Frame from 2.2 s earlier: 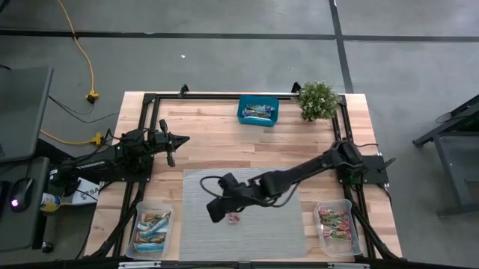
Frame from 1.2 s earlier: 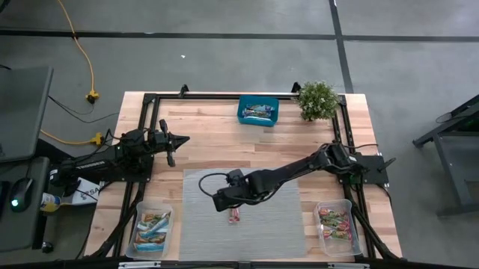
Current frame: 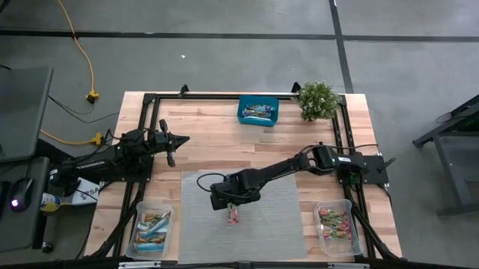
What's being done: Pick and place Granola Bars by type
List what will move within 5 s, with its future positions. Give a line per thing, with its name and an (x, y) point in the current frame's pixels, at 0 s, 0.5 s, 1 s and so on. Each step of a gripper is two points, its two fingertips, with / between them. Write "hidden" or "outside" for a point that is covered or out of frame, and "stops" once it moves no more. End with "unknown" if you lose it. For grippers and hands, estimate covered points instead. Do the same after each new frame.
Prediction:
pink granola bar: (233, 213) (234, 212) (232, 210) (231, 208) (239, 210) (284, 225) (326, 240) (357, 256) (343, 238) (336, 227) (334, 225)
robot's right gripper: (224, 207)/(236, 205) (227, 204)/(236, 202) (229, 203)/(235, 202) (222, 197)/(225, 197) (232, 201)/(235, 200) (282, 213)/(285, 211) (316, 228)/(318, 225) (350, 246)/(351, 245) (345, 228)/(344, 226) (331, 222)/(331, 220) (328, 224)/(325, 217)

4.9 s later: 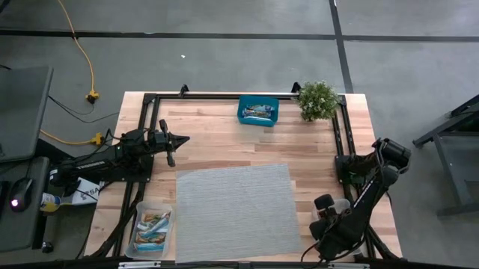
robot's right gripper: (327, 223)/(325, 218) (335, 220)/(333, 210) (327, 201)/(329, 192) (318, 170)/(320, 164) (313, 143)/(313, 143) (313, 140)/(313, 140) (302, 142)/(302, 142) (305, 141)/(305, 141) (313, 136)/(313, 136) (305, 144)/(305, 144) (300, 150)/(300, 150)

